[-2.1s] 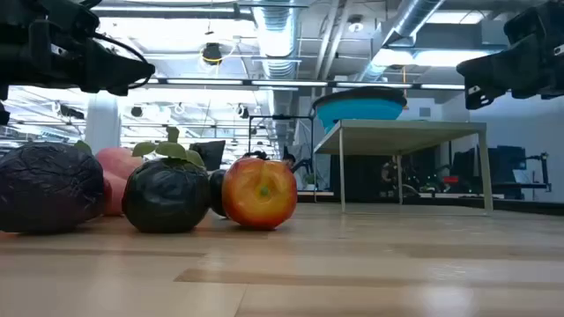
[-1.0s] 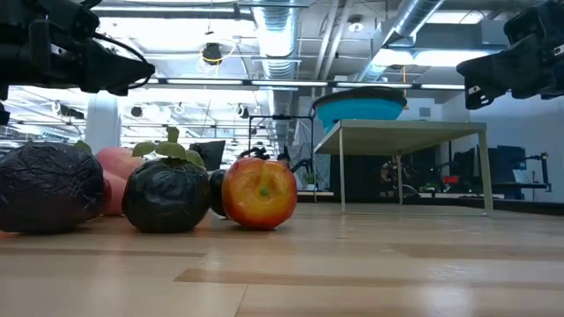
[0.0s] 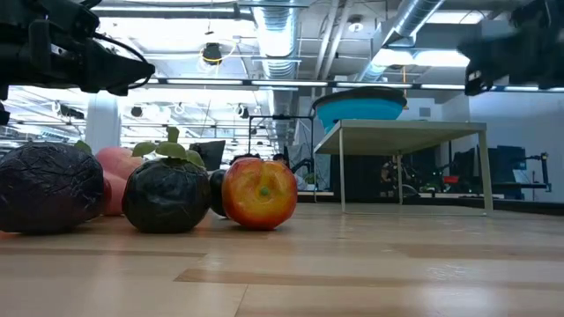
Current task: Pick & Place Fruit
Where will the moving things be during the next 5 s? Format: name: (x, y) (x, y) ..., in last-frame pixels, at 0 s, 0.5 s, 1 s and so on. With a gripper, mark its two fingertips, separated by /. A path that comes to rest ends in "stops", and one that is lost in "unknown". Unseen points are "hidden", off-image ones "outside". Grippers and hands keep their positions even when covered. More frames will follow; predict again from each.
red-yellow apple: (259, 194) (259, 194) (259, 194) (259, 194) (259, 194) (253, 192) (247, 189) (247, 173) (272, 101) (297, 29) (332, 57)
robot's left gripper: (154, 72)/(154, 71) (154, 71)/(154, 71) (155, 68)/(155, 68) (155, 68)/(155, 68) (155, 68)/(155, 68) (158, 87)/(158, 86) stops
robot's right gripper: (460, 44)/(459, 44) outside outside (318, 118)/(269, 103) (291, 203)/(233, 163) (256, 193)/(224, 163) (252, 198)/(217, 175) (250, 204)/(222, 183) (276, 123)/(253, 122) (290, 11)/(292, 35) (322, 49)/(337, 61)

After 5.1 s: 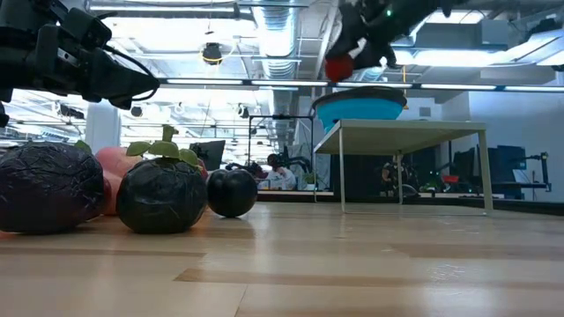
red pomegranate: (182, 181) (182, 181) (182, 181) (182, 181) (182, 181) (182, 181) (182, 181) (182, 181) (184, 181) (190, 180) (202, 182)
robot's left gripper: (159, 86)/(159, 86) (159, 85)/(159, 85) (159, 83)/(159, 83) (160, 81)/(160, 81) (160, 80)/(160, 79) (160, 69)/(160, 69) (170, 81)/(169, 80) (171, 127)/(161, 127) (168, 166)/(177, 160) (173, 178)/(187, 173) (177, 170)/(193, 165)
robot's right gripper: (327, 60)/(342, 70) (331, 105)/(348, 111) (333, 115)/(351, 122) (331, 111)/(352, 120) (335, 101)/(356, 108) (330, 21)/(345, 36) (333, 11)/(344, 40) (303, 90)/(334, 107) (288, 101)/(320, 111) (285, 98)/(318, 110) (284, 96)/(317, 109)

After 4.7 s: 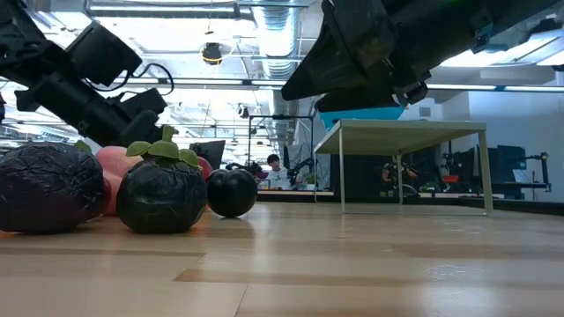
red pomegranate: (189, 180) (210, 182) (218, 183) (218, 183) (216, 183) (210, 183) (207, 115) (254, 143) (292, 183) stops
dark glossy plum: (232, 193) (232, 193) (232, 193) (232, 193) (232, 193) (232, 193) (232, 193) (234, 192) (229, 190) (219, 191) (229, 192)
robot's left gripper: (173, 179)/(187, 175) (179, 169)/(195, 162) (188, 165)/(205, 155) (201, 164)/(225, 153) (208, 190)/(235, 184) (209, 190)/(229, 189) (238, 117)/(224, 112) (238, 73)/(208, 59) (238, 72)/(210, 57) (254, 124)/(235, 114) (267, 171)/(238, 166)
robot's right gripper: (284, 97)/(318, 109) (284, 96)/(317, 109) (283, 95)/(316, 109) (279, 96)/(313, 110) (280, 97)/(314, 109) (281, 92)/(315, 106) outside/(344, 6) outside outside/(276, 12) (306, 115)/(326, 116) (289, 189)/(329, 175)

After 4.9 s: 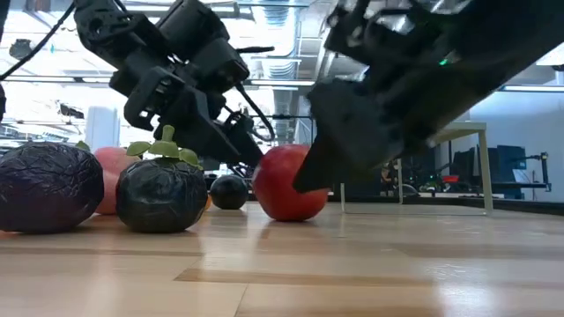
red pomegranate: (290, 183) (295, 182) (303, 152) (312, 122) (320, 92) (357, 13) hidden hidden hidden hidden hidden
robot's left gripper: (266, 168)/(238, 163) (270, 169)/(243, 164) (259, 178)/(226, 173) (258, 180)/(225, 174) (256, 115)/(230, 99) (242, 101)/(219, 81) stops
robot's right gripper: (293, 188)/(332, 174) (284, 190)/(322, 174) (268, 195)/(312, 181) (264, 200)/(302, 184) (291, 98)/(322, 108) (345, 26)/(359, 23) (374, 86)/(387, 79) (371, 114)/(384, 104) (371, 125)/(383, 113) (365, 116)/(378, 106) (366, 119)/(381, 112)

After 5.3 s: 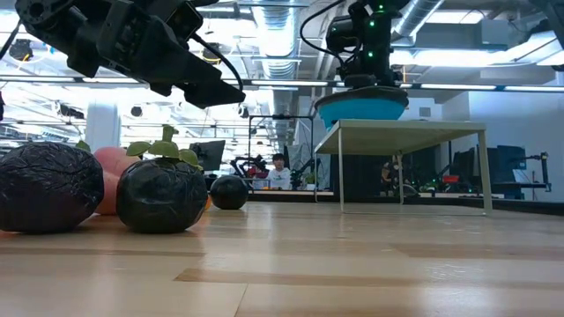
pink peach with leaf: (113, 180) (113, 180) (113, 180) (113, 180) (113, 180) (115, 180) (117, 180) (135, 181) (136, 181) (134, 181) (130, 143)
robot's left gripper: (243, 98)/(220, 78) (243, 98)/(220, 78) (239, 99)/(219, 81) (198, 101)/(181, 84) (123, 131)/(83, 117) (120, 149)/(103, 135) (102, 183)/(99, 163) (124, 184)/(126, 159) (140, 176)/(139, 153) (147, 194)/(150, 177) (153, 168)/(147, 137)
robot's right gripper: (366, 120)/(382, 115) (352, 97)/(368, 89) (332, 29)/(348, 18) outside/(307, 10) (268, 58)/(298, 75) (258, 56)/(286, 77) (257, 55)/(286, 76) (257, 55)/(286, 76) (257, 55)/(286, 76) (257, 55)/(286, 76) (256, 50)/(284, 72)

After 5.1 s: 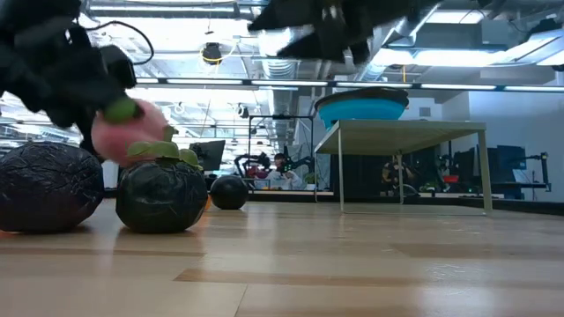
pink peach with leaf: (130, 133) (146, 108) (153, 96) (155, 93) (156, 89) (155, 96) (208, 101) (302, 84) (345, 68) (373, 65) (382, 81)
robot's left gripper: (155, 154)/(145, 114) (169, 131)/(162, 78) (176, 122)/(169, 68) (177, 119)/(170, 65) (178, 116)/(169, 58) (185, 111)/(176, 55) (195, 63)/(173, 10) (195, 67)/(173, 14) stops
robot's right gripper: (249, 27)/(275, 53) outside (154, 62)/(175, 42) (138, 105)/(159, 65) (141, 106)/(163, 73) (135, 105)/(161, 80) (167, 130)/(196, 113) (320, 61)/(337, 65) (347, 2)/(362, 28) (359, 58)/(379, 74) (365, 72)/(388, 86)

